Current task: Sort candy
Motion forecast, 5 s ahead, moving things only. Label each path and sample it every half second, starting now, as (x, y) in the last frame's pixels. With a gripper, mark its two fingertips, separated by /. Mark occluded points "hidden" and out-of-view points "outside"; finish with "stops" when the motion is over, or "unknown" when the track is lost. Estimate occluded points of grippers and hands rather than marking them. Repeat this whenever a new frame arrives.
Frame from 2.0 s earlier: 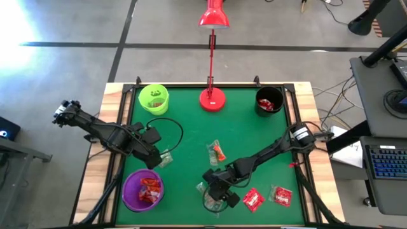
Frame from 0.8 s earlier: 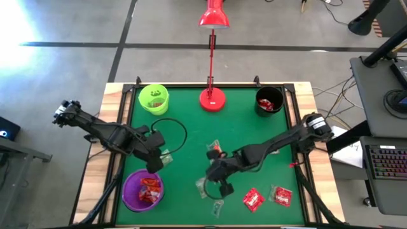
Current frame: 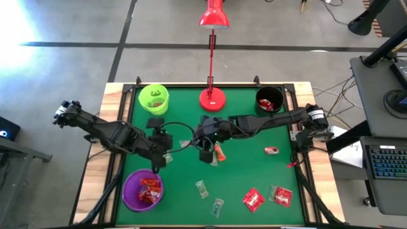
pink candy in clear wrapper: (186, 144) (185, 142) (185, 141) (185, 139) (185, 138) (183, 134) hidden hidden hidden hidden hidden
robot's left gripper: (173, 137)/(173, 143) (177, 136)/(177, 141) (180, 139)/(179, 144) (182, 134)/(181, 139) (182, 136)/(182, 137) (182, 134)/(182, 134) (172, 118)/(172, 118) (158, 98)/(158, 98) (148, 92)/(148, 92) (147, 90)/(148, 92) (155, 108)/(157, 112)
robot's right gripper: (191, 143)/(191, 143) (190, 142)/(190, 141) (190, 140)/(190, 140) (189, 139)/(189, 138) (189, 137)/(189, 137) (188, 138)/(188, 135) (188, 132)/(190, 127) (194, 122)/(196, 117) (197, 112)/(199, 107) stops

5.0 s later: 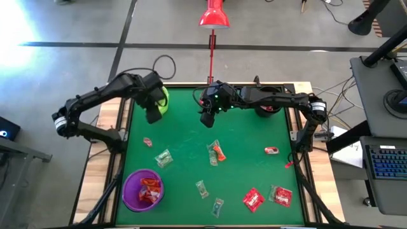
robot's left gripper: (155, 108)/(157, 112) (145, 125)/(146, 129) (142, 133)/(142, 137) (154, 136)/(153, 141) (152, 140)/(151, 144) (149, 141)/(148, 146) (149, 140)/(147, 144) (152, 142)/(152, 143) (162, 130)/(162, 130) (157, 104)/(157, 104) (149, 91)/(149, 91)
robot's right gripper: (198, 111)/(200, 106) (198, 111)/(200, 106) (201, 113)/(203, 108) (201, 113)/(203, 108) (202, 114)/(204, 109) (203, 115)/(206, 110) (203, 115)/(205, 110) (203, 115)/(206, 110) stops

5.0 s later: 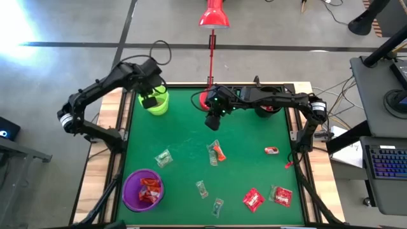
robot's left gripper: (149, 91)/(149, 91) (149, 89)/(150, 93) (161, 100)/(162, 104) (163, 103)/(164, 108) (161, 102)/(161, 107) (158, 101)/(159, 106) (155, 100)/(156, 105) stops
robot's right gripper: (206, 116)/(208, 111) (208, 117)/(210, 112) (228, 127)/(230, 121) (245, 142)/(246, 136) (249, 163)/(252, 158) (242, 177)/(246, 171) (238, 181)/(241, 176) (240, 180)/(243, 175) (246, 186)/(250, 179) (273, 201)/(276, 192) (284, 198)/(287, 190)

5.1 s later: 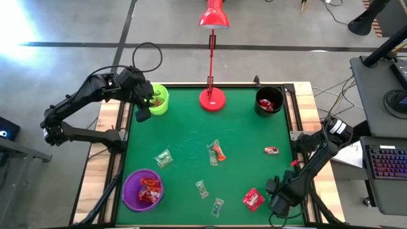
red candy packet: hidden hidden hidden hidden hidden hidden hidden hidden (263, 169) hidden (260, 121)
robot's right gripper: (284, 201)/(287, 193) (285, 204)/(287, 195) (282, 202)/(285, 194) (282, 198)/(283, 195) (281, 198)/(281, 198) (281, 198)/(281, 198) (283, 202)/(283, 202) (275, 192)/(275, 192) (264, 176)/(264, 176) (259, 153)/(259, 153) (259, 129)/(259, 129)

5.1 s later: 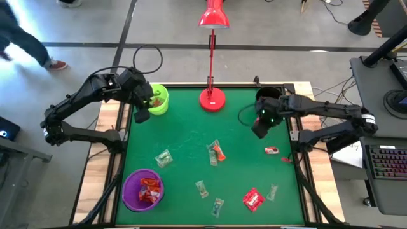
red candy packet: (260, 121) (266, 99) (270, 98) (269, 102) (266, 103) (265, 102) (265, 102) hidden hidden hidden (265, 102)
robot's left gripper: (151, 102)/(153, 106) (151, 102)/(152, 106) (149, 95)/(151, 100) (146, 90)/(148, 94) (146, 90)/(148, 94) (147, 91)/(151, 97) (150, 88)/(154, 94) stops
robot's right gripper: (259, 125)/(259, 125) (265, 103)/(265, 103) (270, 94)/(270, 94) (270, 95)/(270, 94) (267, 89)/(270, 87) (254, 91)/(256, 89) (242, 93)/(244, 92) (229, 121)/(232, 118) (222, 140)/(225, 136) (219, 155)/(222, 151) (216, 155)/(220, 150)

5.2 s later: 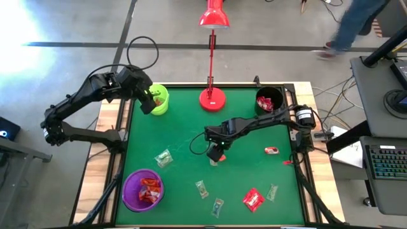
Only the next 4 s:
orange wrapped candy: (219, 153) (219, 153) hidden hidden hidden hidden (198, 138) (193, 134) (193, 134)
robot's left gripper: (150, 89)/(154, 95) (150, 89)/(154, 95) (150, 89)/(154, 95) (150, 88)/(154, 94) (150, 88)/(154, 94) (156, 97)/(159, 103) (175, 125)/(175, 129) (189, 127)/(187, 130) (191, 134)/(189, 137)
robot's right gripper: (216, 153)/(220, 149) (217, 155)/(221, 150) (217, 156)/(221, 152) (218, 157)/(222, 152) (221, 156)/(222, 155) (218, 155)/(219, 153) (200, 143)/(200, 141) (195, 139)/(196, 137) (196, 139)/(196, 137)

